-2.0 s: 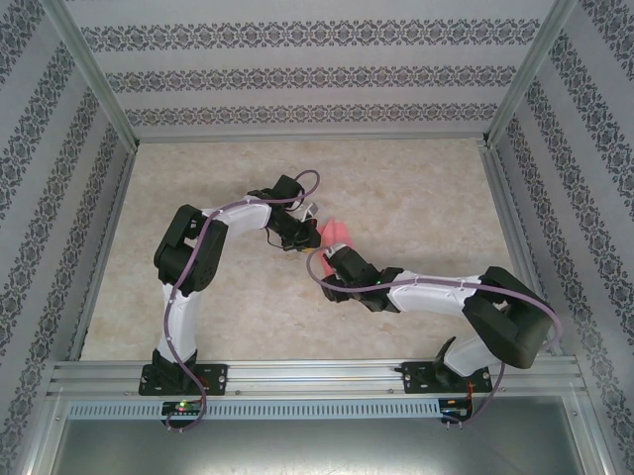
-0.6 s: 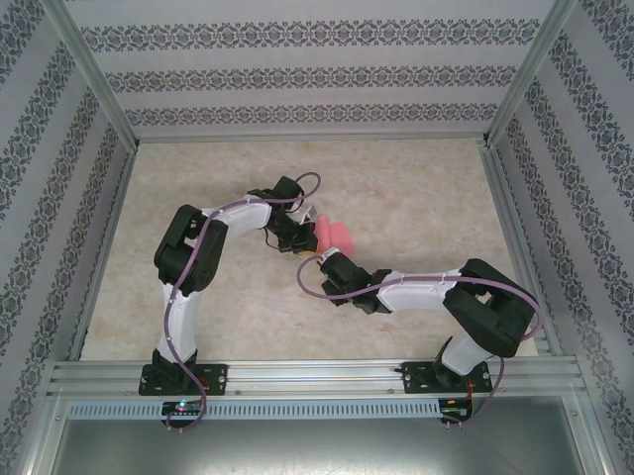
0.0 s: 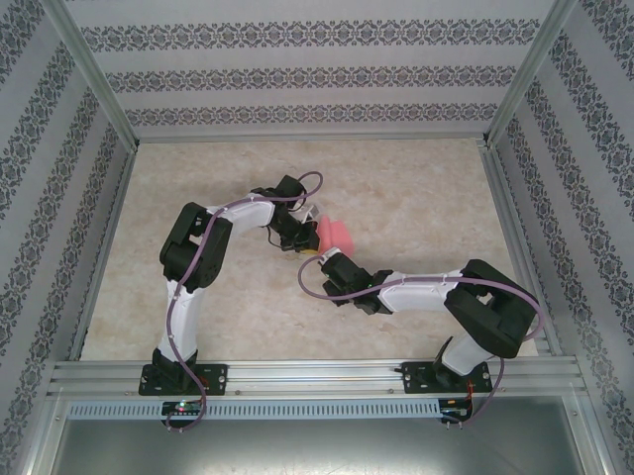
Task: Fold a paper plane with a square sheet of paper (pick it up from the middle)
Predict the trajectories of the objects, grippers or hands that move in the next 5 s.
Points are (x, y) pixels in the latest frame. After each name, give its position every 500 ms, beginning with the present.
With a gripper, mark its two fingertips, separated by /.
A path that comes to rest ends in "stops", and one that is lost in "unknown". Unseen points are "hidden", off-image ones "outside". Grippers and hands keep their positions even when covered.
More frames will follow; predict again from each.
robot's right gripper: (329, 284)/(339, 278) (330, 284)/(339, 278) (330, 284)/(339, 278) (329, 282)/(341, 275) (336, 261)/(346, 258) (329, 263)/(334, 262) (323, 267)/(326, 267) (324, 268)/(327, 268) (324, 267)/(327, 267) (325, 273)/(328, 273) (326, 275)/(328, 275)

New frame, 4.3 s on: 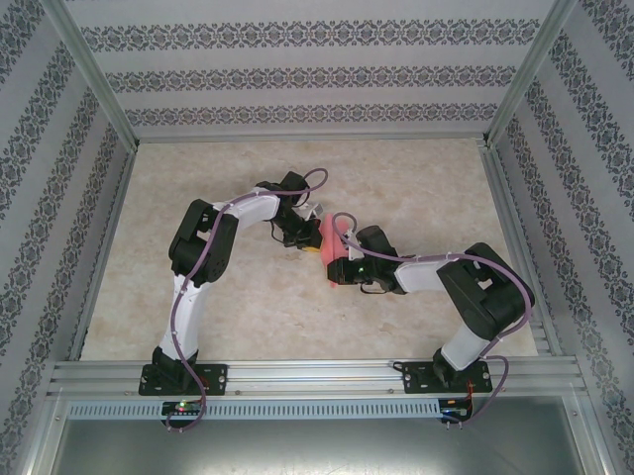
robot's left gripper: (323, 251)/(323, 251) (323, 251)/(323, 251) (323, 251)/(323, 251) (323, 249)/(324, 249) (318, 236)/(325, 236) (326, 235)/(330, 234) (334, 246)/(336, 245) stops
robot's right gripper: (325, 271)/(327, 271) (326, 275)/(328, 274) (326, 275)/(328, 275) (326, 276)/(328, 276) (326, 276)/(328, 275) (326, 276)/(328, 275) (326, 276)/(328, 275) (326, 276)/(328, 275) (327, 280)/(329, 280) (332, 291)/(334, 291) (339, 256)/(340, 257)

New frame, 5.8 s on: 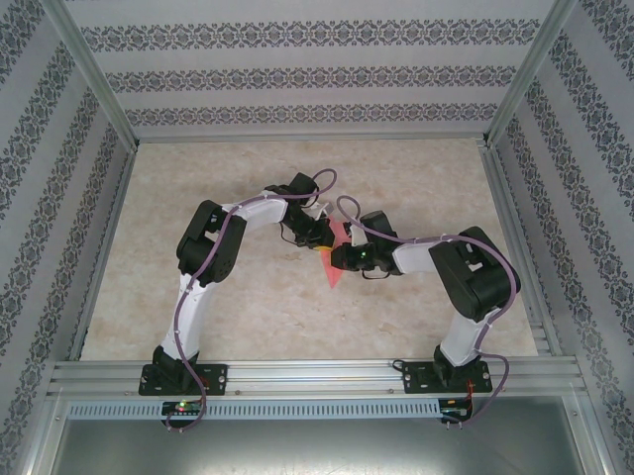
robot's left gripper: (334, 249)/(336, 249) (333, 240)/(337, 239) (317, 251)/(320, 251) (335, 280)/(336, 280) (333, 285)/(334, 285) stops
robot's right gripper: (328, 260)/(329, 260) (328, 261)/(329, 261) (326, 261)/(327, 261) (326, 263)/(326, 264) (328, 264)/(329, 265) (327, 251)/(329, 252) (331, 244)/(333, 245) (337, 236)/(339, 237) (350, 220)/(352, 221) (362, 214)/(365, 215) (346, 230)/(353, 234)

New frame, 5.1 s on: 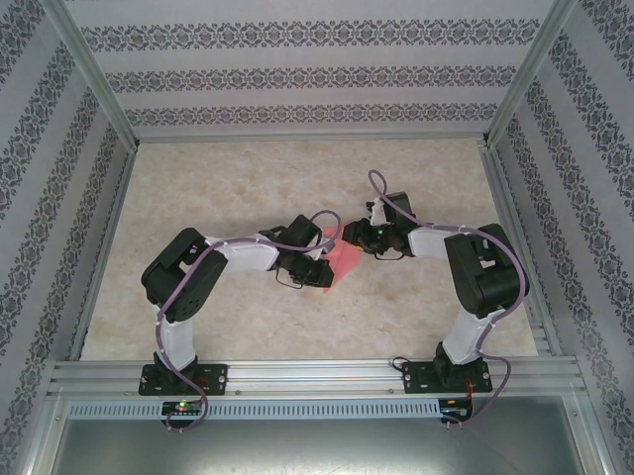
pink folded paper: (340, 253) (340, 254) (338, 254) (336, 252) (335, 251) (334, 249) (331, 243) (328, 232) (324, 221) (323, 216) (323, 216)
robot's left gripper: (332, 286)/(335, 286) (338, 270)/(341, 270) (329, 269)/(332, 270) (328, 268)/(330, 268) (328, 267)/(331, 267) (320, 249)/(331, 249) (296, 254)/(317, 249) (303, 256)/(319, 242) (311, 247)/(321, 233) (314, 240)/(319, 233) (316, 237)/(317, 235)
robot's right gripper: (341, 235)/(348, 239) (339, 238)/(346, 243) (336, 241)/(345, 246) (330, 241)/(338, 245) (327, 242)/(334, 246) (328, 240)/(329, 241) (323, 228)/(323, 228) (319, 212)/(319, 212) (319, 205)/(319, 205) (321, 209)/(321, 210) (323, 209)/(323, 209)

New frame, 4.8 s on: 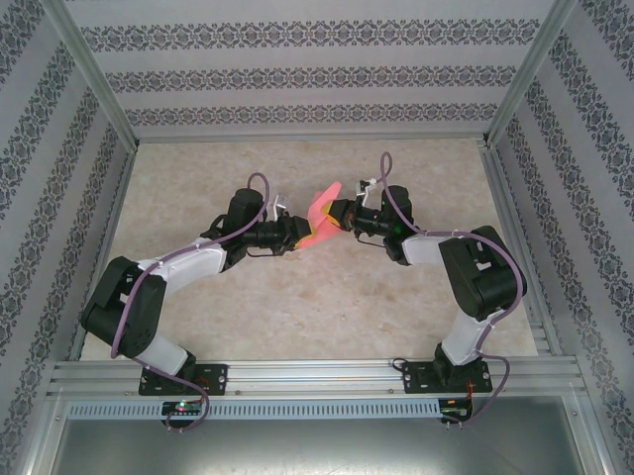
pink folded paper: (323, 216) (322, 217) hidden hidden (307, 228) (313, 237) (312, 242) (310, 247) stops
robot's left gripper: (316, 237)/(318, 233) (316, 238)/(317, 237) (284, 227)/(286, 226) (266, 228)/(268, 229) (294, 251)/(297, 254) (308, 269)/(318, 283) (306, 254)/(326, 266) (268, 257)/(287, 251) (273, 256)/(290, 249) (278, 257)/(294, 249) (286, 259)/(299, 252)
robot's right gripper: (323, 209)/(323, 209) (325, 205)/(326, 210) (343, 209)/(351, 216) (349, 213)/(361, 222) (365, 209)/(377, 219) (366, 214)/(378, 223) (341, 232)/(351, 238) (303, 247)/(306, 248) (307, 255)/(308, 255) (315, 259)/(315, 259) (319, 260)/(319, 260)

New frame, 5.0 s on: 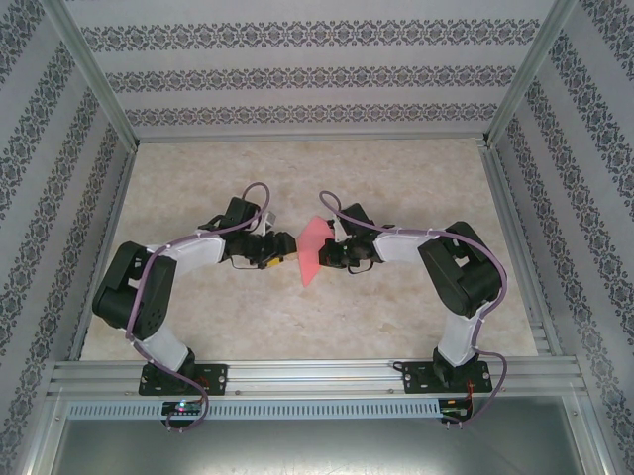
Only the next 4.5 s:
robot's left gripper: (286, 260)/(300, 252) (299, 262)/(309, 256) (305, 249)/(309, 248) (300, 254)/(308, 251) (305, 253)/(309, 252) (306, 255)/(309, 255) (313, 255)/(315, 254) stops

